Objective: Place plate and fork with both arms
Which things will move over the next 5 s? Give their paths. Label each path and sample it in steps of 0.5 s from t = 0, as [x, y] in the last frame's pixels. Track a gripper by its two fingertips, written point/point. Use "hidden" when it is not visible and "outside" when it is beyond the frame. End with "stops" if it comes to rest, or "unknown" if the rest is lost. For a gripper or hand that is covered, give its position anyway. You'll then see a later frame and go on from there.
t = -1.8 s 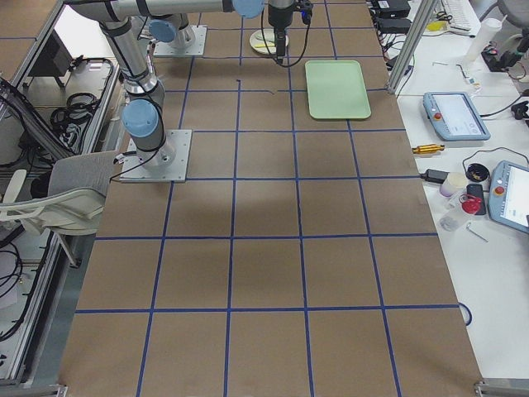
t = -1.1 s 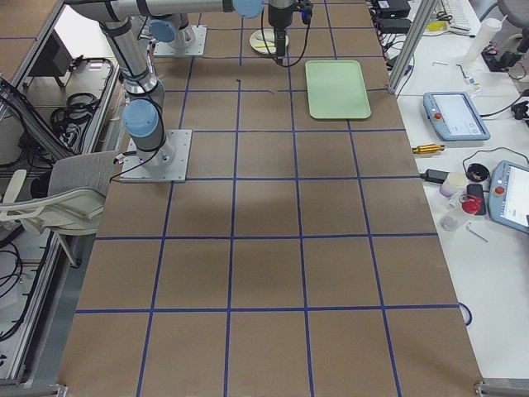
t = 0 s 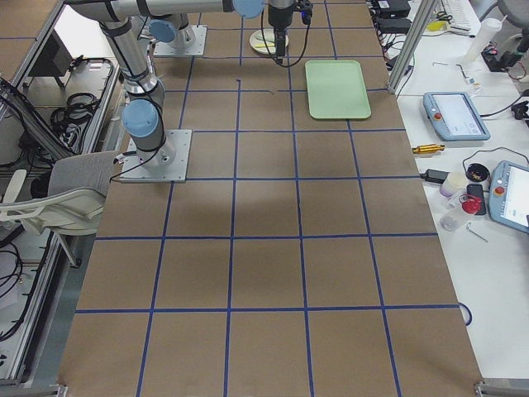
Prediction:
white round plate: [269, 41] [269, 41] [269, 41] [269, 41] [269, 41] [269, 41] [269, 41] [271, 40] [281, 43] [296, 47] [313, 55]
yellow plastic fork: [268, 45] [268, 45] [268, 45] [268, 45] [268, 45] [268, 45] [268, 45] [270, 43] [280, 46] [296, 51] [313, 59]
pale green spoon: [268, 39] [268, 39] [268, 39] [268, 39] [268, 39] [268, 39] [268, 39] [269, 38] [279, 40] [294, 45] [311, 52]
robot's left gripper: outside/[279, 1] outside/[279, 1] outside/[280, 2] outside/[282, 5] [276, 17]/[278, 24] [273, 30]/[275, 36] [271, 31]/[271, 35] [269, 33]/[269, 35] [269, 34]/[269, 35] [282, 32]/[282, 32] [305, 41]/[305, 41]

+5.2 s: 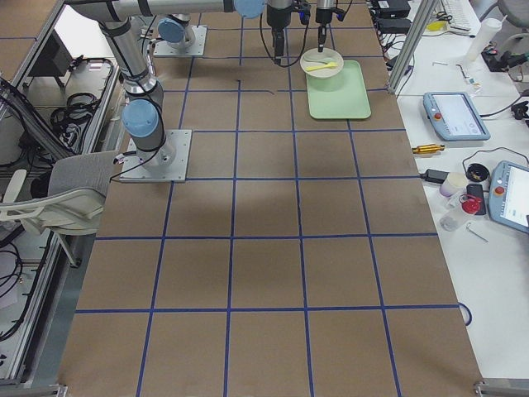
white round plate: [322, 63] [328, 71] [334, 79] stops
yellow plastic fork: [322, 67] [328, 75] [333, 83] stops
pale green spoon: [319, 60] [326, 69] [331, 77] stops
robot's left gripper: [314, 48]/[314, 49] [329, 65]/[329, 65] [330, 67]/[330, 67] [319, 41]/[320, 48] [298, 7]/[299, 17] outside/[276, 6] outside/[268, 7] stops
robot's right gripper: [276, 48]/[277, 63] [275, 48]/[277, 63] [275, 47]/[277, 62] [275, 47]/[277, 62] [275, 47]/[278, 62] [276, 49]/[278, 63] [289, 50]/[291, 65] [326, 52]/[328, 66] [338, 69]/[341, 81] [331, 74]/[334, 86] [327, 76]/[329, 86]

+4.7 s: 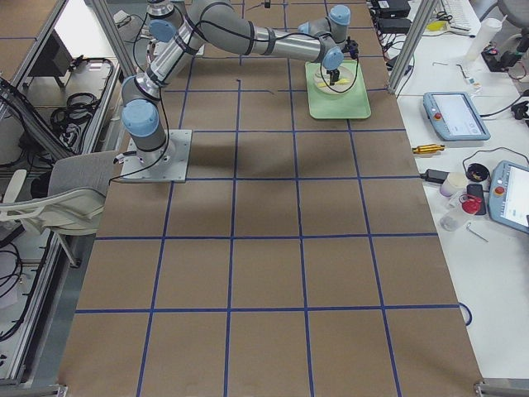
yellow plastic fork: [333, 83] [333, 83] [333, 83] [336, 84] [340, 85] [341, 89] [339, 96] [336, 103] stops
robot's right gripper: [329, 74]/[333, 86] [326, 77]/[329, 87] [326, 82]/[328, 87] [327, 83]/[328, 87] [332, 77]/[333, 80] [336, 93]/[336, 96] [328, 105]/[328, 108] [328, 91]/[330, 102] [311, 64]/[314, 79] [287, 61]/[290, 75] [283, 62]/[286, 76]

